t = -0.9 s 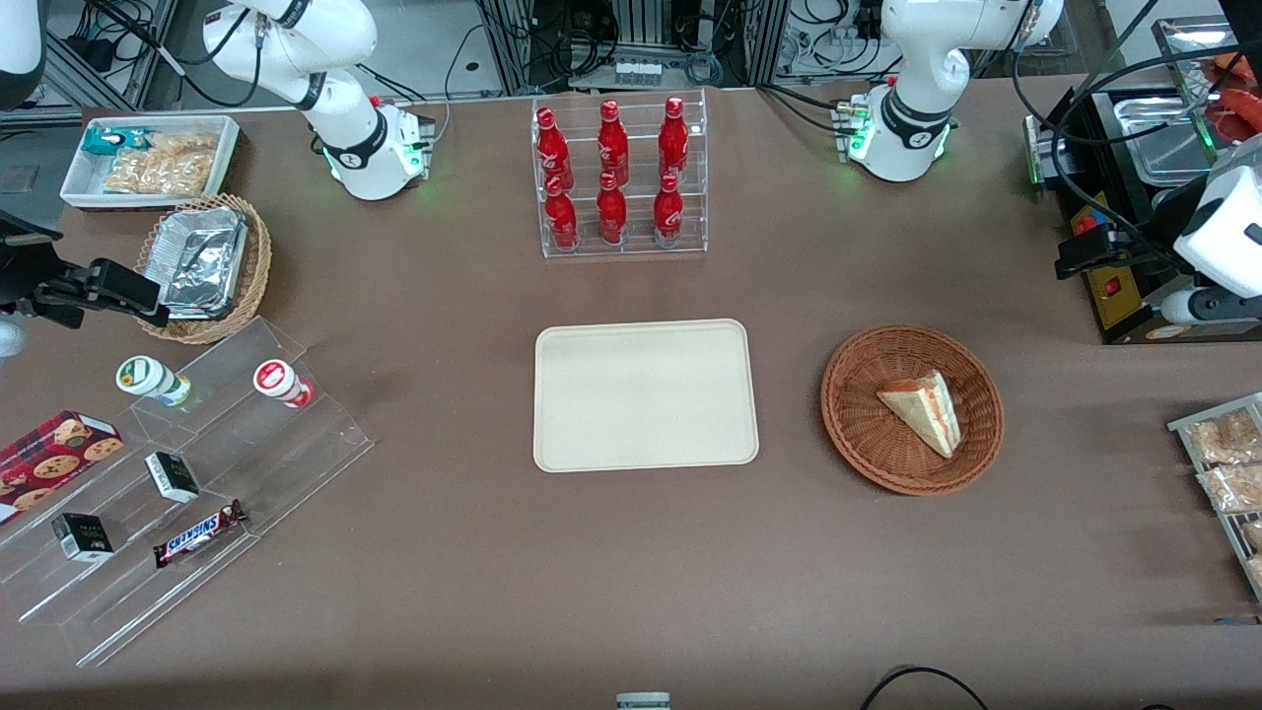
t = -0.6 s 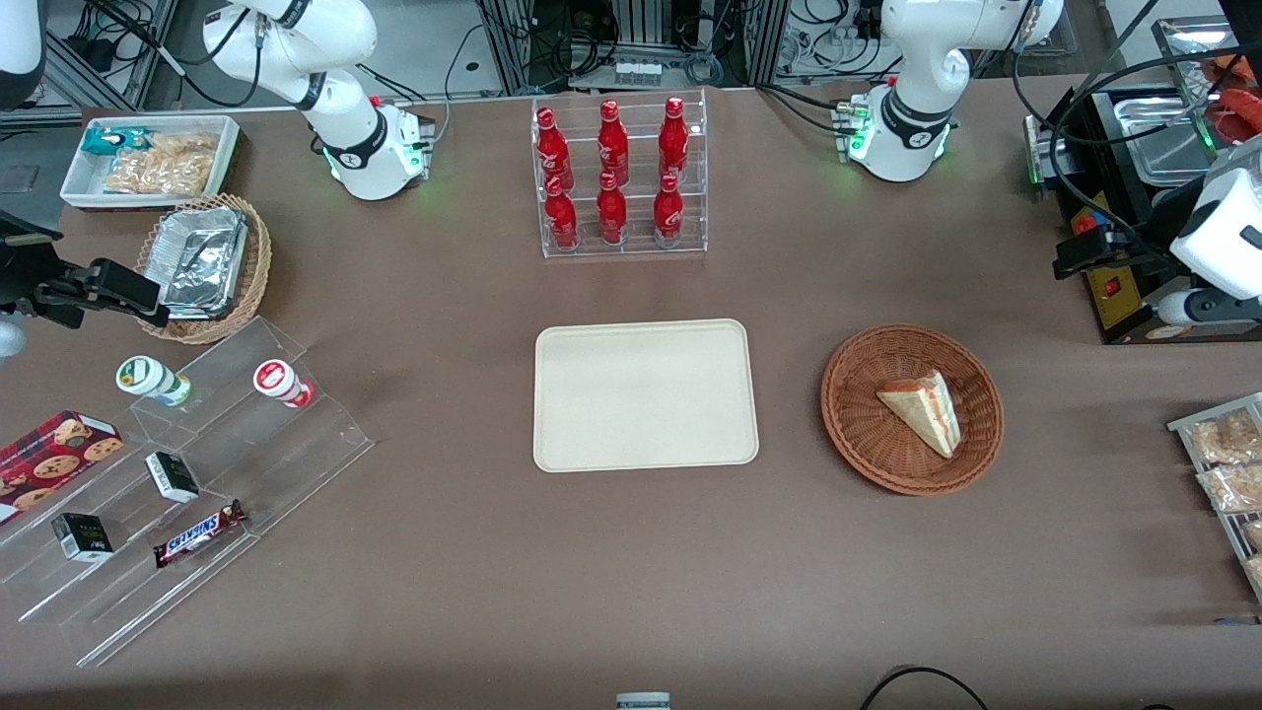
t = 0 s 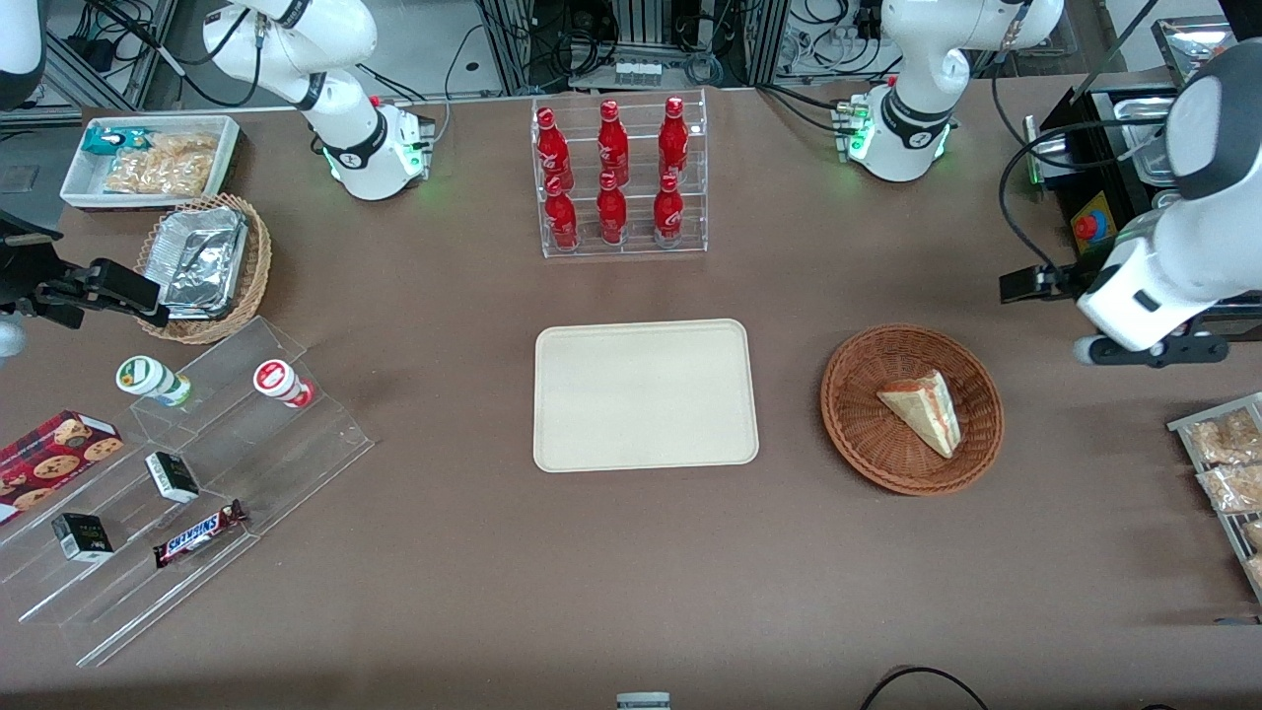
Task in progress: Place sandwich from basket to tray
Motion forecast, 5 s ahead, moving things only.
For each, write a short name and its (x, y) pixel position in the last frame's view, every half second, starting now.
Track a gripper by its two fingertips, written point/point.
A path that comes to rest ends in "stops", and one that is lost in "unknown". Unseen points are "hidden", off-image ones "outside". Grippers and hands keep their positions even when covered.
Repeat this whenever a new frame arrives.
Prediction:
triangular sandwich: (923, 410) (923, 410) (923, 410) (923, 410) (923, 410) (923, 410) (923, 401) (898, 392) (798, 406) (716, 407) (682, 401)
gripper: (1004, 297)/(1078, 294) (957, 344)/(1021, 342) (927, 369)/(983, 359) (919, 389)/(965, 363) (911, 398)/(950, 367) (910, 400)/(940, 374) (921, 396)/(927, 390) (901, 370)/(908, 367) (795, 381)/(803, 380) (710, 378)/(717, 378) (668, 368)/(674, 368)

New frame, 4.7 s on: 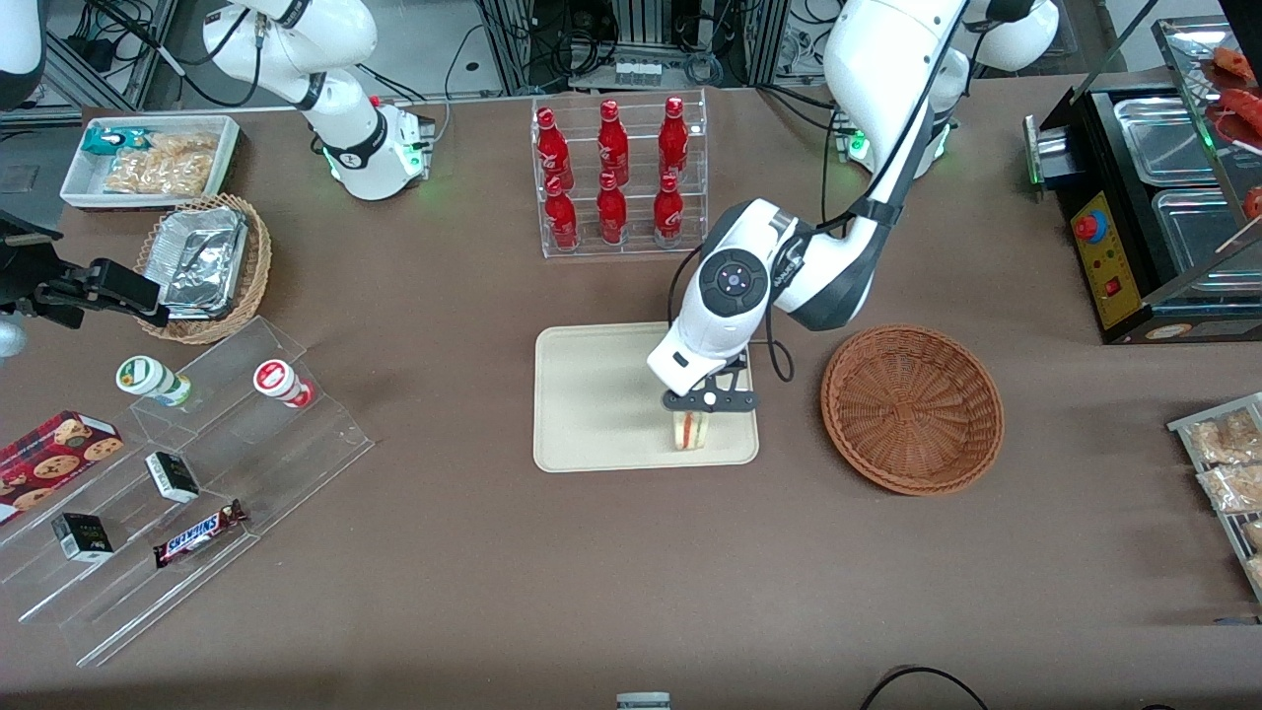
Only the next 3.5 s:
triangular sandwich: (690, 404) (677, 400) (665, 395) (653, 393) stops
gripper: (692, 376)/(700, 376) (663, 367)/(670, 367) (661, 365)/(668, 365) (645, 364)/(668, 364) (626, 356)/(681, 354) (694, 348)/(757, 341) (834, 357)/(898, 336) (934, 340)/(1001, 323)

